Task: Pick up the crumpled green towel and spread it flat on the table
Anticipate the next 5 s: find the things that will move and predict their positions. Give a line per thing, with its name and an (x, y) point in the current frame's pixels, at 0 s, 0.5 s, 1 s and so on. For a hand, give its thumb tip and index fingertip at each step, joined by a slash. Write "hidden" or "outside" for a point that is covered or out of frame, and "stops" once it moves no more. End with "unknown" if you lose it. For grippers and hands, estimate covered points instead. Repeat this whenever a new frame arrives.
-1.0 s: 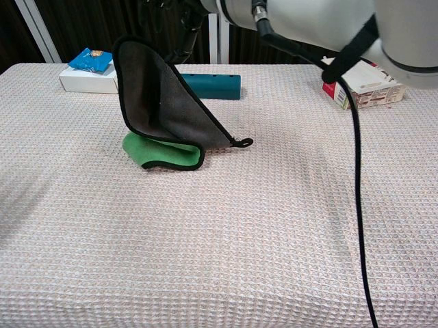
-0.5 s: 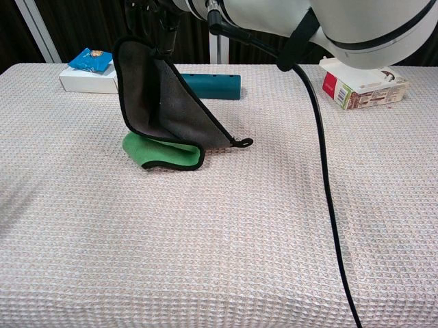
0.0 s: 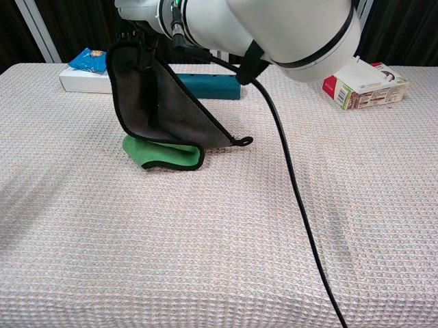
green and grey towel: (166, 115) (171, 96) (174, 65) (154, 96) (149, 93) (147, 90) (148, 84) (153, 72) (171, 51) (160, 36) (156, 77)
left robot hand: outside (50, 174)/(78, 102) (121, 158)/(140, 106) (137, 148)/(157, 106) (147, 134)/(158, 106) (147, 128)/(153, 110) (141, 124)/(143, 112) (131, 100)/(128, 92) (91, 53)/(85, 42) outside (68, 112)/(64, 97)
right robot hand: (142, 69)/(130, 51) (137, 17)/(127, 7) outside (123, 34)/(116, 27) (118, 34)/(111, 27) (120, 30)/(114, 23) (129, 20)/(122, 14) outside outside outside (226, 39)/(209, 20)

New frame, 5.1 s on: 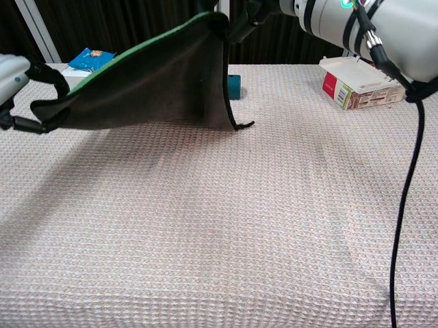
green and grey towel: (156, 87) (147, 133) (151, 154) (172, 173) (177, 182) (180, 184) (180, 184) (180, 184) (179, 185) (174, 189) (169, 191)
left robot hand: (68, 112)/(64, 97) (58, 174)/(52, 164) (55, 207)/(60, 189) (42, 213)/(53, 190) (23, 196)/(51, 154) (28, 188)/(53, 151) (67, 226)/(91, 201) (102, 253)/(125, 230) (101, 252)/(108, 244) (79, 251)/(82, 246) (56, 248)/(67, 230)
right robot hand: (226, 39)/(209, 20) (227, 103)/(209, 91) (248, 137)/(229, 130) (273, 165)/(254, 163) (298, 181)/(255, 157) (333, 157)/(263, 92) (341, 116)/(287, 37) (348, 115)/(296, 33) (350, 114)/(300, 32) (345, 112)/(297, 30) (347, 111)/(300, 29)

